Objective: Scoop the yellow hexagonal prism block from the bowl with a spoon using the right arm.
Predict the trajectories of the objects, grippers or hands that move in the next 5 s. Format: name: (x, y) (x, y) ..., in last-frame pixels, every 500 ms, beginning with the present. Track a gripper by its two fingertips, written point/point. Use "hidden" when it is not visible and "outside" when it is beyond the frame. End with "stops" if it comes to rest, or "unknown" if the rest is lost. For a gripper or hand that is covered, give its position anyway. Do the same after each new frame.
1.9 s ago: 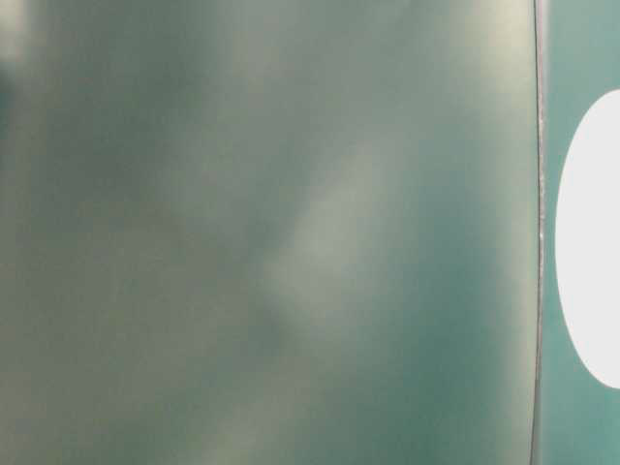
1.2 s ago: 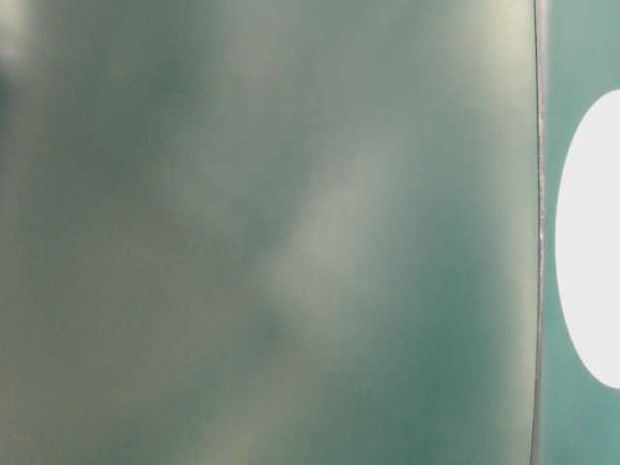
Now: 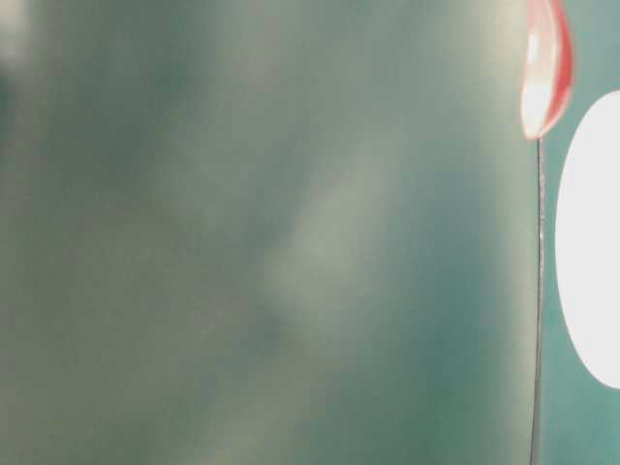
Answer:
red plastic spoon: (539, 19) (460, 56) (476, 99) (519, 110) (560, 120) (589, 131) (593, 165) (583, 206) (571, 231) (559, 214) (540, 189)
yellow hexagonal prism block: hidden hidden hidden hidden hidden hidden hidden hidden hidden (595, 294) (572, 276)
robot's right gripper: outside outside/(416, 16) (415, 61)/(424, 71) (456, 105)/(461, 110) (516, 103)/(515, 107) (557, 118)/(551, 122) (565, 161)/(557, 159) (546, 206)/(539, 199) (536, 237)/(529, 227) (526, 204)/(519, 195) (496, 163)/(494, 157)

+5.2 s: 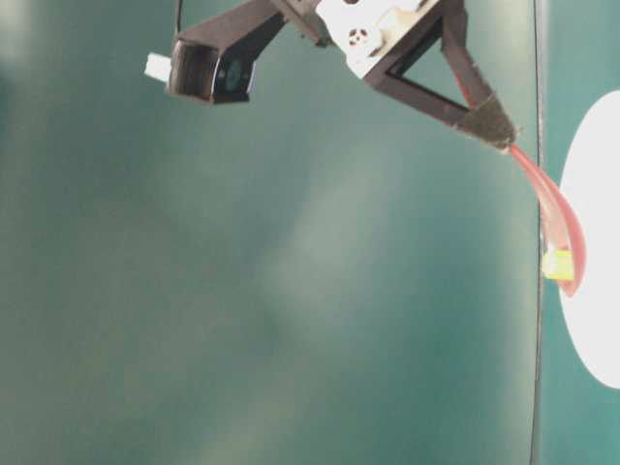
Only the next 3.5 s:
red plastic spoon: (533, 179) (488, 179) (443, 178) (390, 177) (336, 175) stops
yellow hexagonal prism block: (558, 264) (504, 260) (451, 256) (392, 250) (338, 242) stops
robot's right gripper: (498, 148)/(498, 142) (500, 143)/(498, 138) (435, 143)/(440, 138) (336, 121)/(353, 122) (295, 123)/(315, 126) stops

